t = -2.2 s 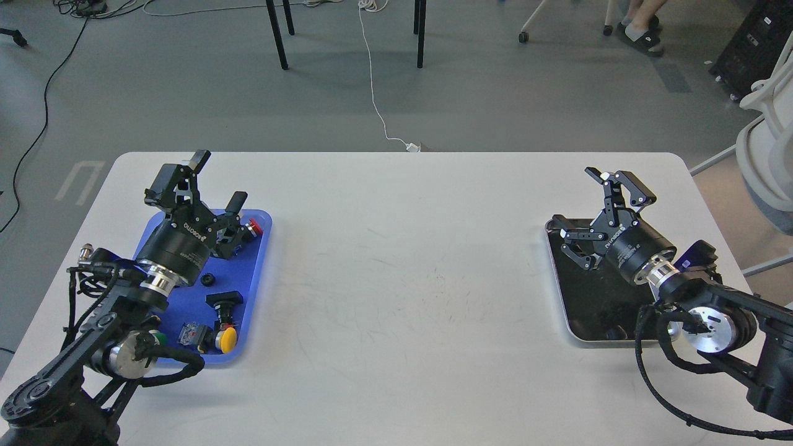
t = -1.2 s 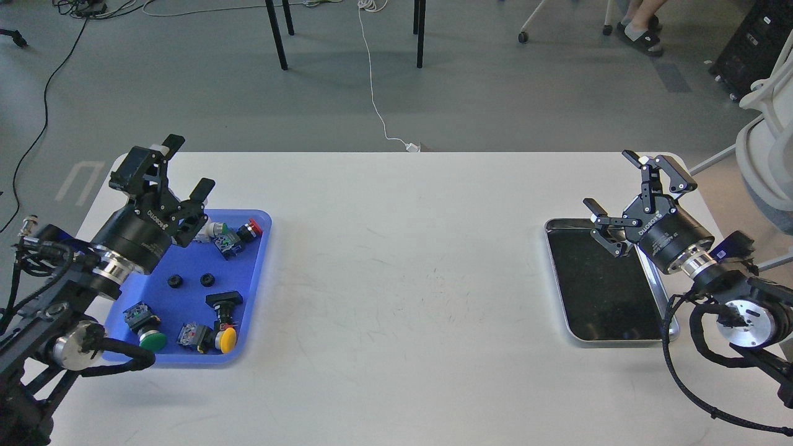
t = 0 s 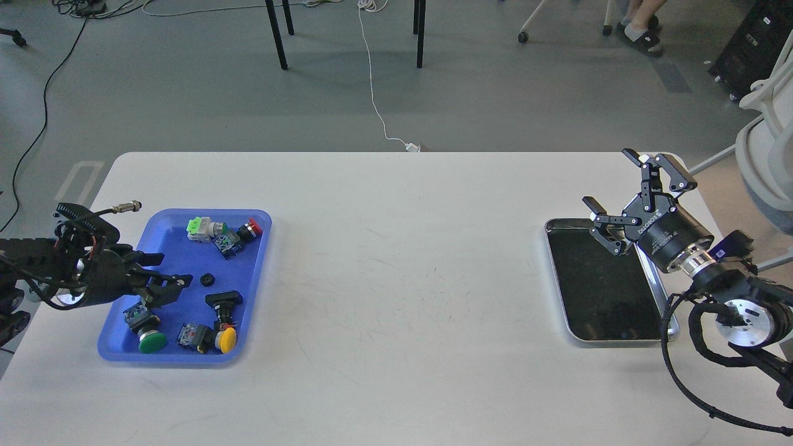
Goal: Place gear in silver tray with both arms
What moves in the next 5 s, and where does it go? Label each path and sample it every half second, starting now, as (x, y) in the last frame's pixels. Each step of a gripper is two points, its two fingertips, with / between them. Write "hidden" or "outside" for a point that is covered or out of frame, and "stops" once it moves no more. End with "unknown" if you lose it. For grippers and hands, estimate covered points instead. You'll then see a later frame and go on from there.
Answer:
small black gear: (175, 281) (175, 281) (176, 281) (178, 281) (182, 274) (211, 227) (251, 189) (343, 199) (406, 233) hidden hidden
robot's left gripper: (190, 279)/(164, 261) (190, 284)/(168, 270) (183, 291)/(167, 282) (186, 295)/(170, 285) (186, 287)/(174, 280) (186, 268)/(182, 266) (259, 180)/(255, 176) (347, 196)/(345, 191) (426, 246)/(424, 240) (462, 283)/(460, 277) (446, 297)/(444, 291)

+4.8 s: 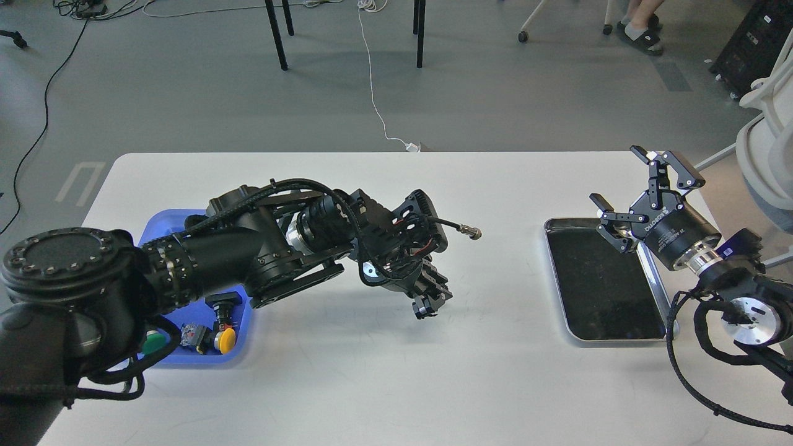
robot's left gripper: (448, 293)/(445, 287) (434, 314)/(431, 306) (443, 318)/(428, 276) (437, 147)/(408, 158) (246, 95)/(271, 137) (216, 124)/(248, 166) (216, 127)/(248, 169) (214, 128)/(247, 170) (215, 124)/(249, 166) stops
robot's right gripper: (633, 149)/(595, 192) (635, 148)/(597, 192) (635, 148)/(597, 192) (643, 147)/(605, 191) (637, 150)/(601, 194) (632, 148)/(597, 193) (636, 141)/(600, 187) (637, 130)/(602, 177) (557, 99)/(559, 143) (470, 182)/(503, 183) (449, 257)/(479, 227)

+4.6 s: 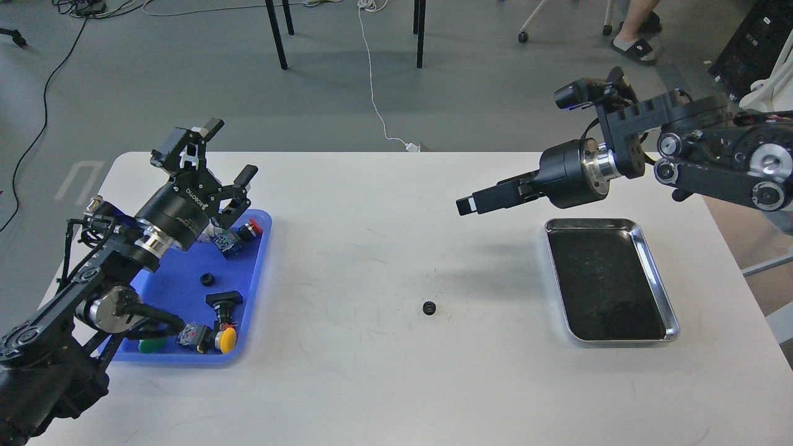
small black gear: (429, 307) (429, 307) (429, 307) (429, 307) (429, 307) (429, 307) (429, 307) (429, 307) (427, 302) (433, 273) (523, 243)
robot's right gripper: (462, 206)/(497, 196) (453, 275)/(478, 239) (433, 318)/(442, 283) (437, 321)/(446, 290) (432, 320)/(440, 291) (426, 318)/(434, 292) (426, 320)/(433, 300) (429, 314)/(432, 305) (429, 314)/(432, 305) (420, 286)/(422, 277) (537, 237)/(542, 230)

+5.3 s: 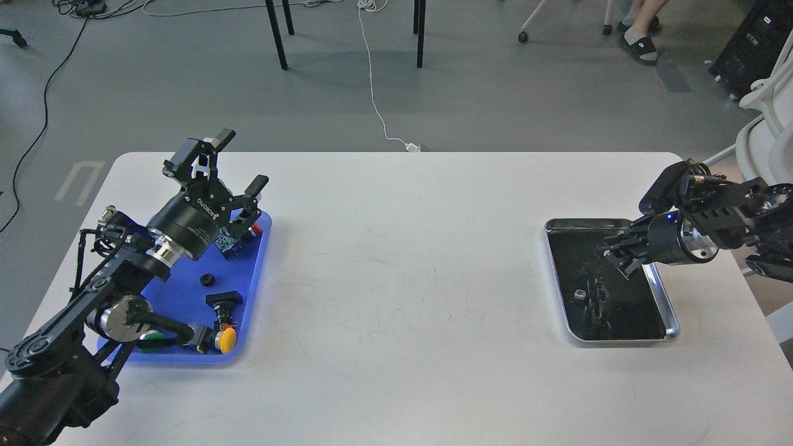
small black gear: (602, 249) (592, 263) stops
robot's left gripper: (230, 134)/(263, 176) (230, 134)/(263, 176) (229, 134)/(262, 175) (227, 133)/(261, 175) (201, 122)/(237, 163) (234, 187)/(212, 199) (224, 273)/(193, 249) (227, 277)/(203, 258) (218, 282)/(196, 266) (222, 282)/(208, 272) (217, 281)/(212, 277)
robot's right gripper: (602, 254)/(608, 247) (592, 264)/(598, 255) (590, 275)/(608, 252) (562, 215)/(596, 191) (564, 129)/(561, 169) (570, 147)/(550, 190) stops

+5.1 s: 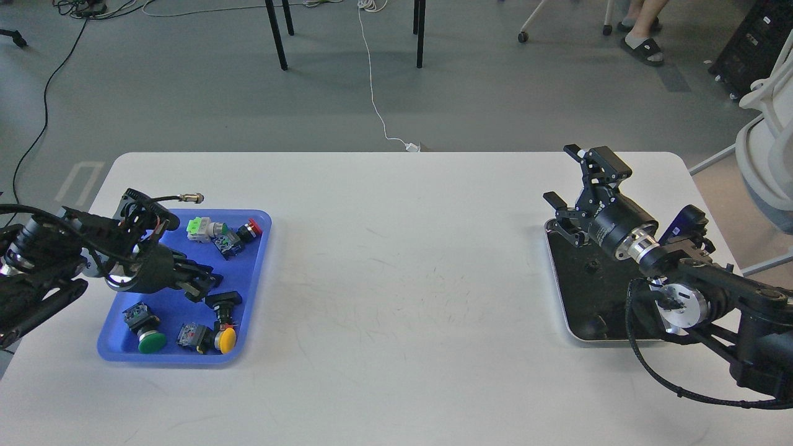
small black gear: (209, 278) hidden hidden hidden hidden hidden hidden (437, 316) (437, 316) hidden (437, 316)
robot's left gripper: (217, 280)/(212, 277) (207, 252)/(202, 247) (343, 224)/(338, 218) (452, 279)/(449, 271) (468, 302)/(465, 294) (448, 324)/(441, 305) (474, 305)/(449, 266) (351, 153)/(343, 185) (212, 111)/(247, 155) (206, 106)/(244, 150) (208, 106)/(246, 150)
robot's right gripper: (568, 148)/(548, 191) (568, 146)/(548, 190) (579, 133)/(556, 177) (557, 59)/(535, 110) (507, 52)/(494, 105) (512, 57)/(500, 109) (533, 58)/(519, 110) (525, 151)/(535, 185) (466, 251)/(495, 227) (426, 325)/(444, 290) (425, 327)/(438, 299)

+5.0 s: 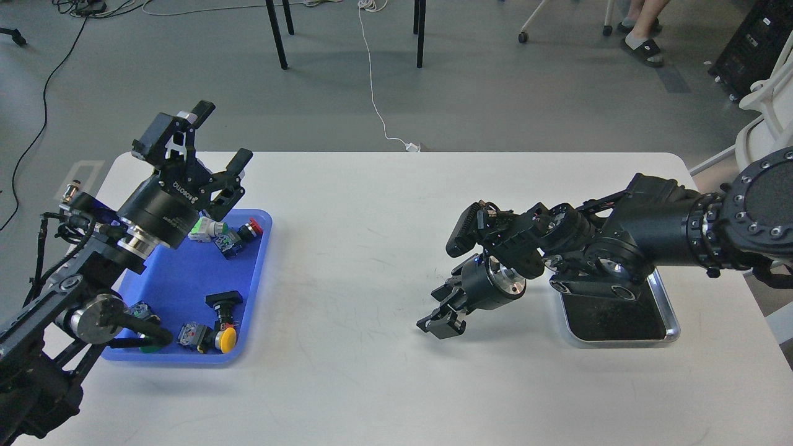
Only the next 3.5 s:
small black gear: (437, 316) (437, 316) (435, 316) (457, 311) (525, 300) (594, 289) (607, 293) (607, 297)
robot's left gripper: (208, 106)/(246, 150) (208, 107)/(246, 151) (209, 107)/(247, 151) (211, 108)/(248, 152) (211, 108)/(249, 152) (219, 111)/(257, 154) stops
robot's right gripper: (424, 328)/(438, 300) (429, 330)/(438, 309) (432, 324)/(436, 315) (435, 302)/(439, 294) (549, 255)/(556, 248) (602, 287)/(612, 279) (581, 284)/(613, 263) (546, 119)/(552, 158)

